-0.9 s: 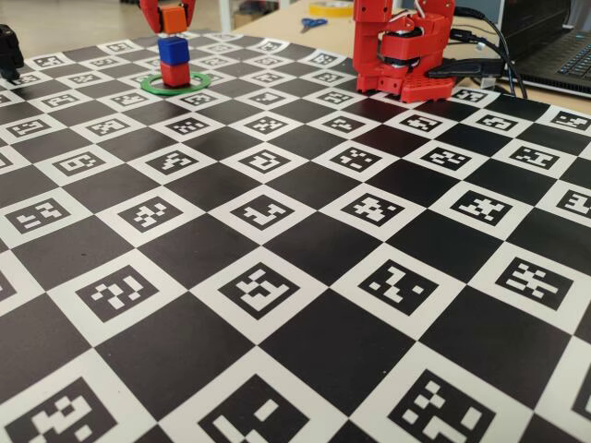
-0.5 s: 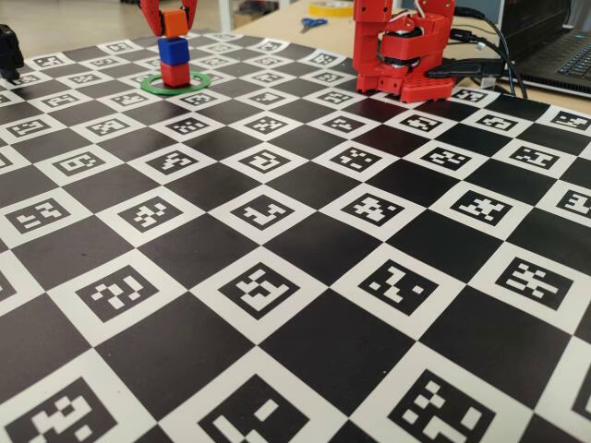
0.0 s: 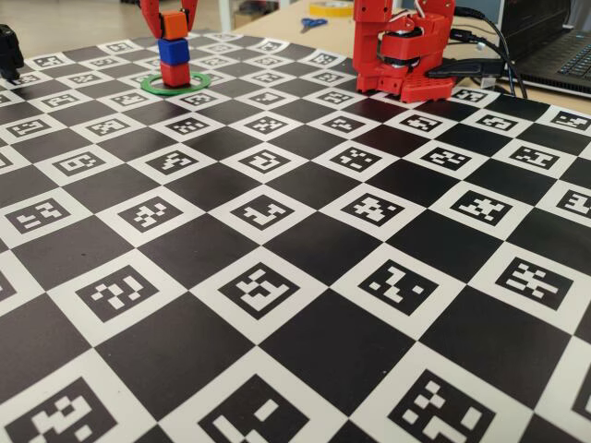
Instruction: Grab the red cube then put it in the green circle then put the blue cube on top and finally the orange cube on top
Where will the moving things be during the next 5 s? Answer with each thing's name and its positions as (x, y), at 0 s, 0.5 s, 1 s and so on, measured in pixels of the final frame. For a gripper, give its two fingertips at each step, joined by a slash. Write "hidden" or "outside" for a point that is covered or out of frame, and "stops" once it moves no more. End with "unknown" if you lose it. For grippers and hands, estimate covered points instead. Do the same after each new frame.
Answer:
red robot gripper: (158, 37)/(188, 30) (145, 38)/(188, 30) (139, 38)/(191, 30) (139, 14)/(191, 11) outside outside (262, 61)/(259, 59) (281, 91)/(276, 89) (307, 109)/(299, 108) (318, 109)/(312, 108) (319, 109)/(313, 108)

